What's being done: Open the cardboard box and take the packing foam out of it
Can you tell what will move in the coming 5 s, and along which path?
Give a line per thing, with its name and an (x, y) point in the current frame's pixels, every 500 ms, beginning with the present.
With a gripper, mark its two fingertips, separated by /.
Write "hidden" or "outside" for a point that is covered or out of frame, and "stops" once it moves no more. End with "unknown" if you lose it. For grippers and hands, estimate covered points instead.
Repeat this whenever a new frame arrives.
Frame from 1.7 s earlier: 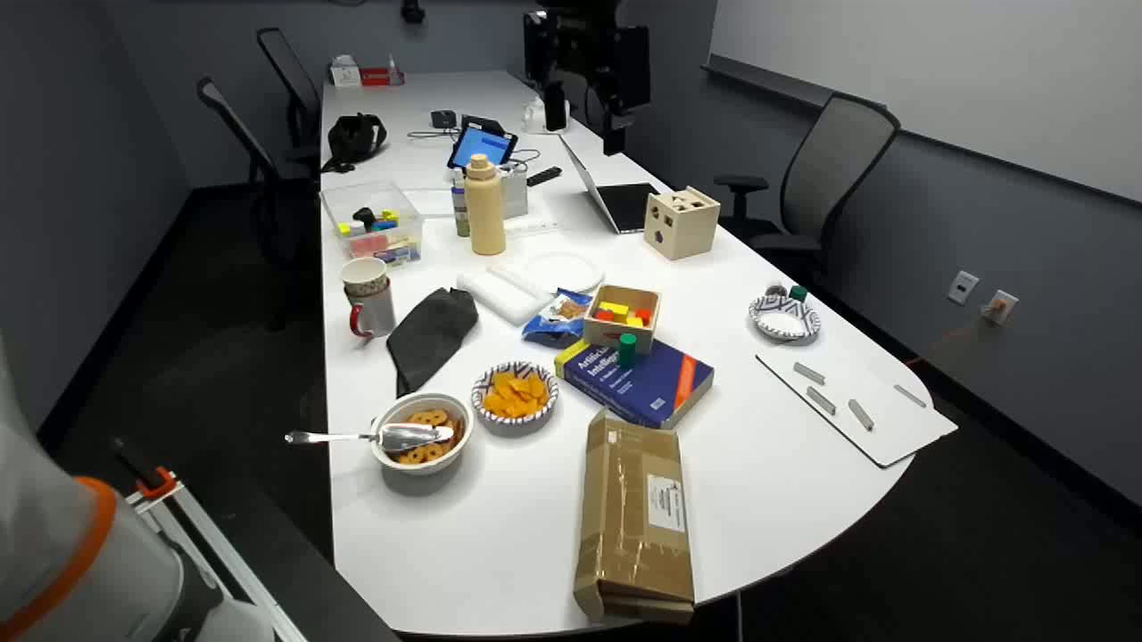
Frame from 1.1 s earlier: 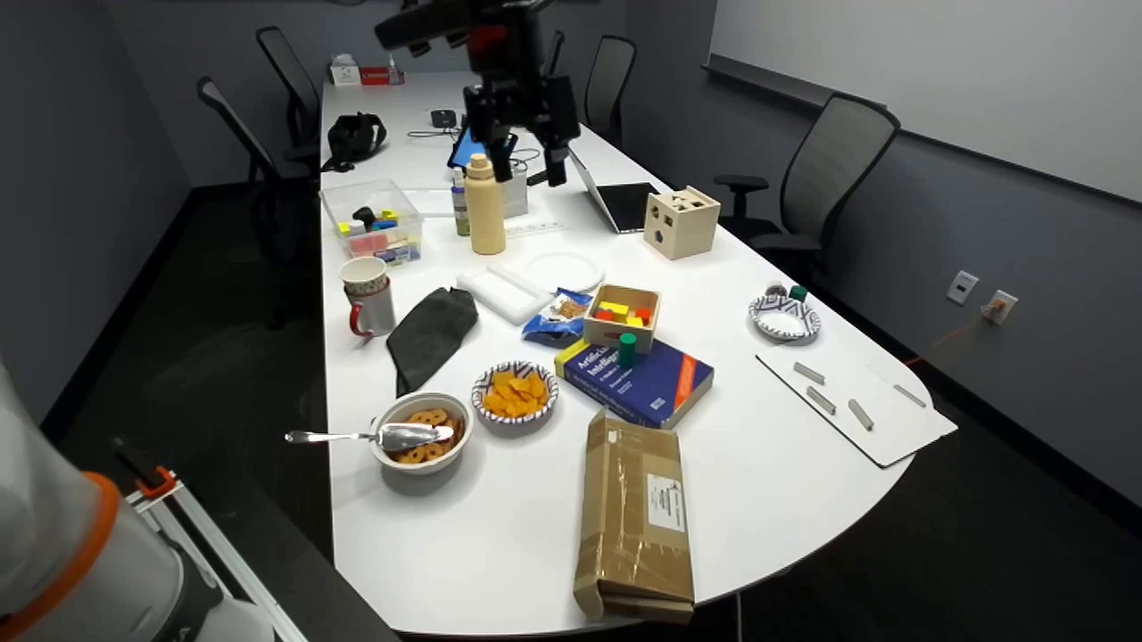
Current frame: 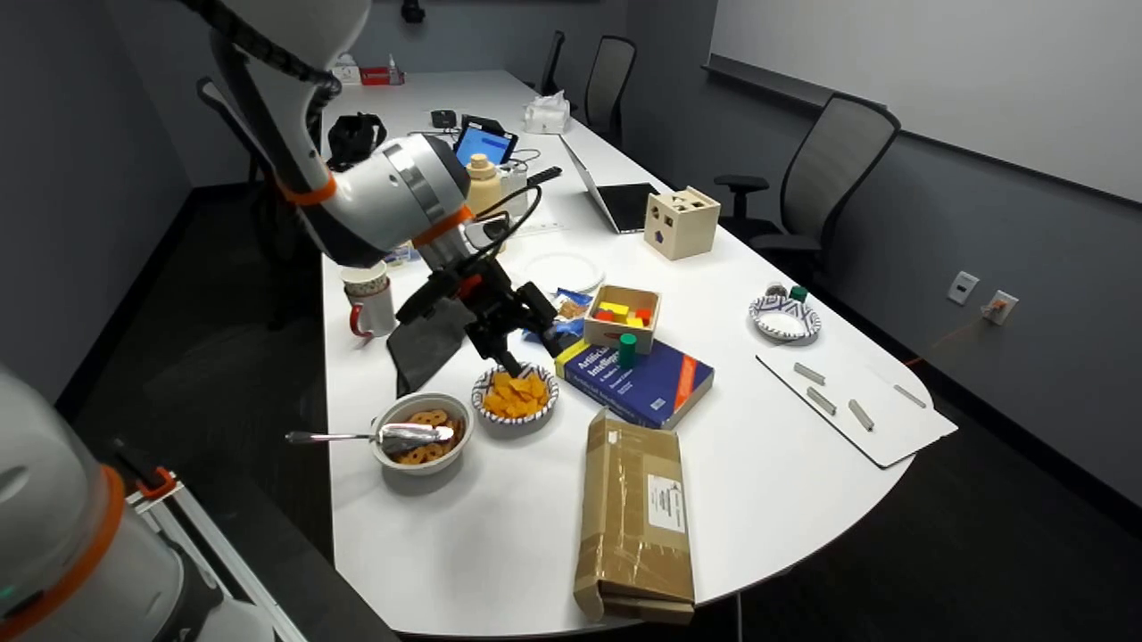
brown cardboard box: (633, 517) (633, 517) (633, 517) (633, 517) (632, 516) (622, 513) (602, 508) (592, 509) (581, 510) (575, 510) (588, 514)
gripper: (558, 353)/(520, 372) (578, 404)/(541, 422) (595, 431)/(558, 453) (613, 442)/(577, 467) (625, 452)/(596, 474) (616, 445)/(596, 460) (603, 434)/(581, 445) (593, 414)/(567, 422) (600, 426)/(571, 433) (624, 423)/(594, 429) (670, 436)/(639, 440)

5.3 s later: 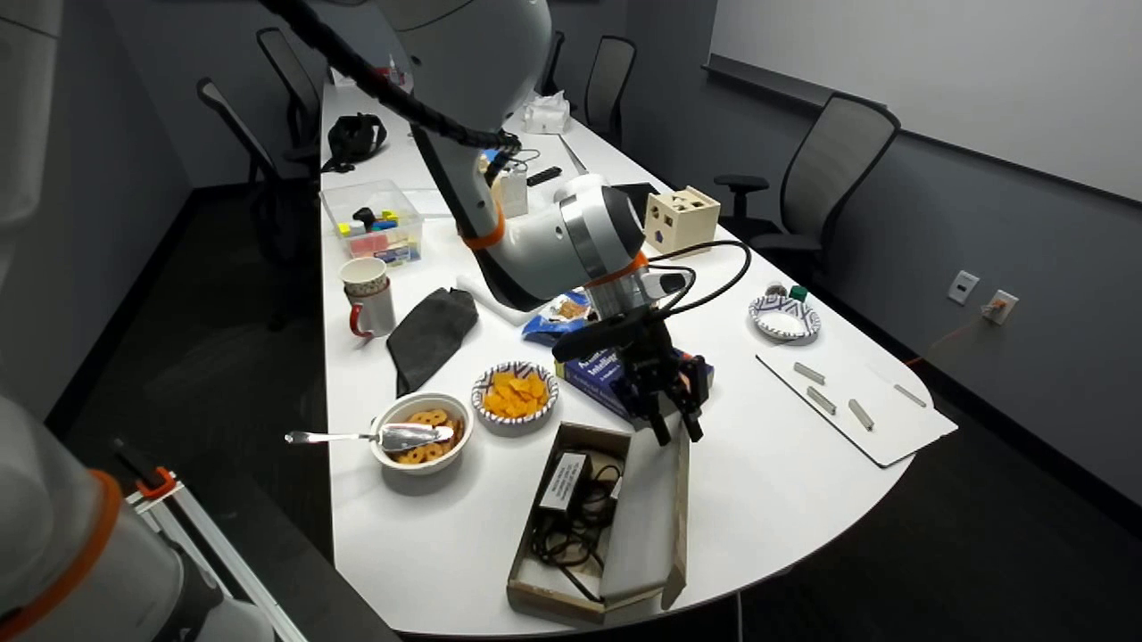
brown cardboard box: (603, 519) (613, 521) (620, 524) (624, 528) (624, 524) (623, 521) (623, 521) (621, 519) (618, 510) (635, 479) (639, 473)
white packing foam: (641, 508) (642, 512) (644, 515) (646, 518) (644, 514) (642, 512) (642, 512) (641, 510) (638, 504) (653, 472) (657, 465)
black power adapter with cable: (573, 514) (573, 514) (573, 514) (573, 514) (573, 514) (573, 514) (573, 514) (573, 512) (573, 506) (586, 487) (589, 483)
gripper: (696, 437)/(666, 442) (726, 450)/(700, 457) (720, 487)/(700, 493) (717, 513)/(701, 517) (720, 463)/(698, 467) (669, 405)/(643, 415) (632, 428)/(609, 437) (628, 438)/(606, 443) (632, 431)/(610, 436) (628, 418)/(599, 416) (632, 420)/(598, 417)

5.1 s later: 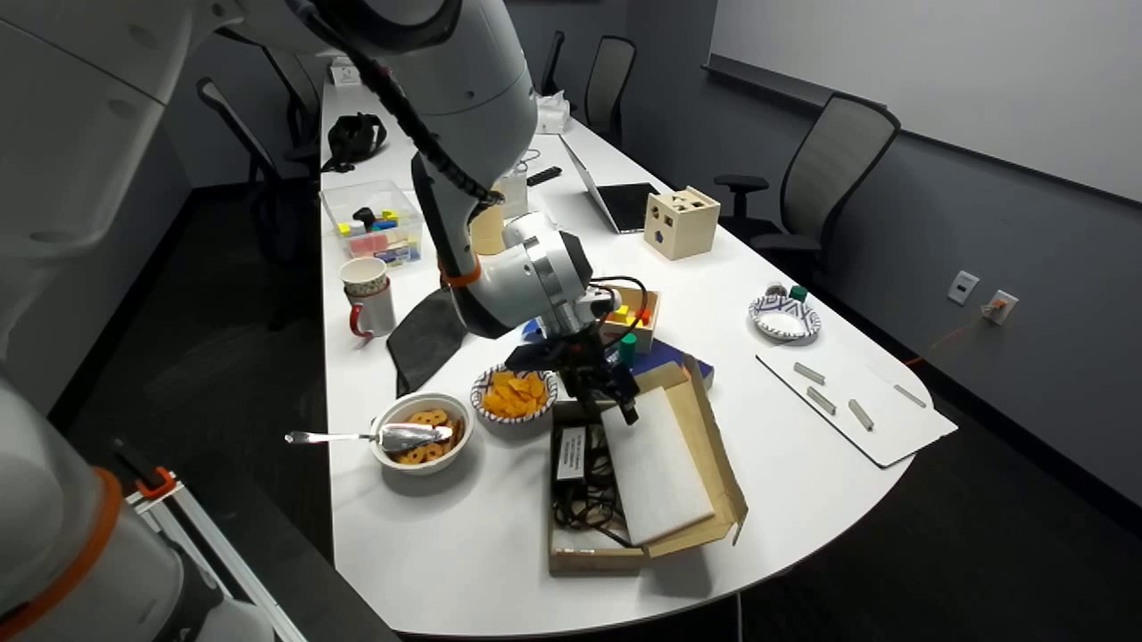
brown cardboard box: (639, 473) (639, 475) (648, 487) (649, 492) (647, 491) (641, 489) (641, 489) (641, 489) (643, 493) stops
white packing foam: (657, 465) (659, 468) (666, 481) (666, 487) (665, 486) (662, 485) (662, 485) (662, 485) stops
gripper: (633, 420)/(598, 417) (638, 417)/(601, 419) (646, 420)/(606, 429) (637, 425)/(595, 439) (631, 421)/(588, 430) (642, 421)/(597, 429) (658, 422)/(611, 436) (653, 428)/(606, 446) (657, 422)/(612, 443) (643, 431)/(621, 443) (642, 426)/(636, 428)

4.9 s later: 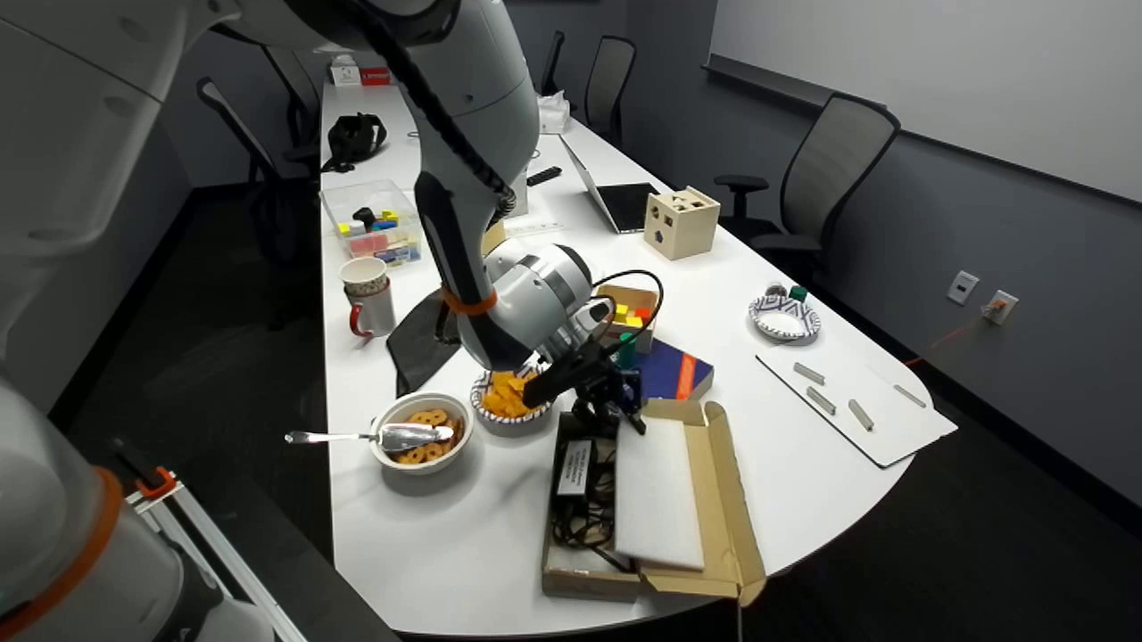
white packing foam: (657, 490) (642, 467) (632, 428) (628, 373) (615, 352) (587, 339) (561, 330) (553, 342) (549, 348) stops
gripper: (642, 430)/(635, 433) (643, 407)/(638, 409) (652, 360)/(647, 363) (641, 306)/(637, 309) (634, 290)/(630, 293) (570, 277)/(566, 280) (552, 284)/(549, 288) (550, 266)/(531, 287) (588, 247)/(551, 272) (614, 354)/(568, 355) (589, 418)/(544, 397)

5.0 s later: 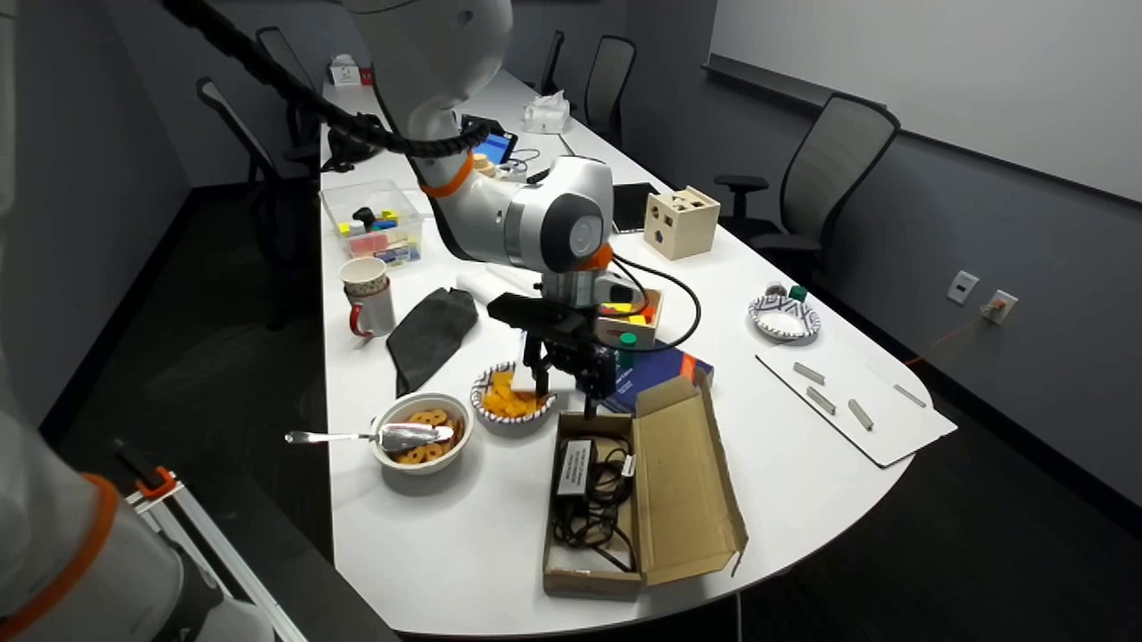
brown cardboard box: (641, 489) (641, 489) (641, 489) (641, 488) (641, 487) (639, 490) (611, 532) (601, 544) stops
black power adapter with cable: (591, 498) (591, 498) (591, 498) (590, 498) (589, 498) (588, 499) (570, 526) (564, 533) stops
gripper: (589, 418)/(544, 397) (603, 452)/(560, 424) (605, 468)/(566, 438) (614, 465)/(578, 434) (601, 466)/(568, 436) (595, 476)/(560, 444) (587, 494)/(559, 471) (584, 491)/(560, 475) (582, 473)/(558, 457) (590, 423)/(561, 409) (595, 441)/(552, 423)

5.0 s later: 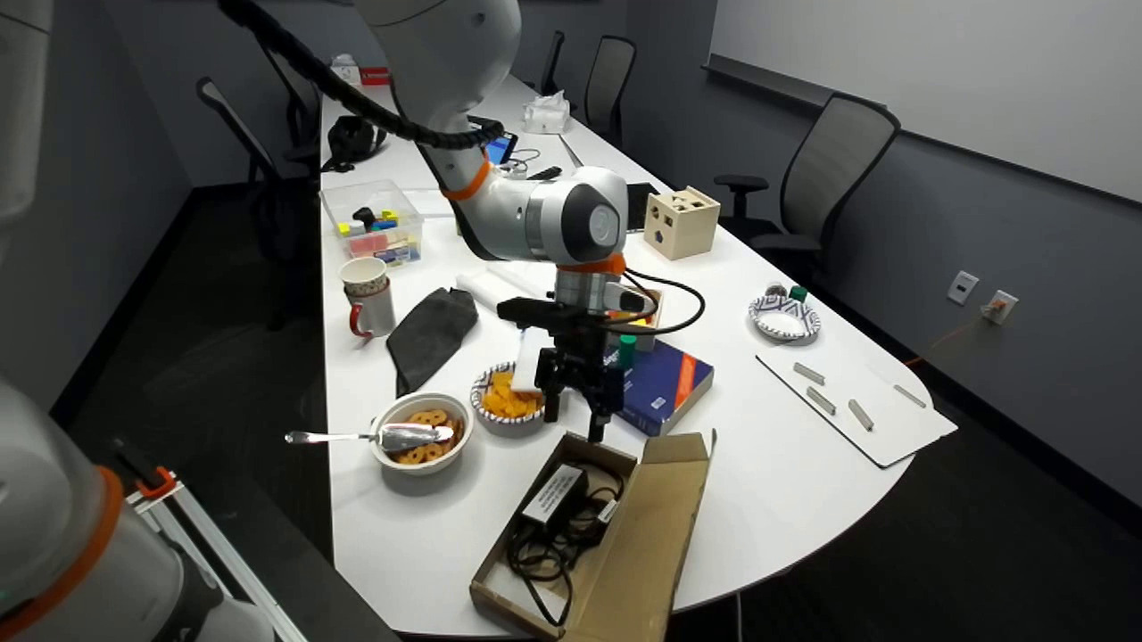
gripper: (595, 441)/(552, 423) (590, 451)/(555, 434) (586, 457)/(557, 436) (588, 491)/(572, 455) (594, 486)/(589, 443) (577, 504)/(582, 459) (576, 523)/(589, 477) (579, 531)/(594, 486) (592, 507)/(599, 487) (597, 502)/(599, 492) (611, 509)/(613, 500)

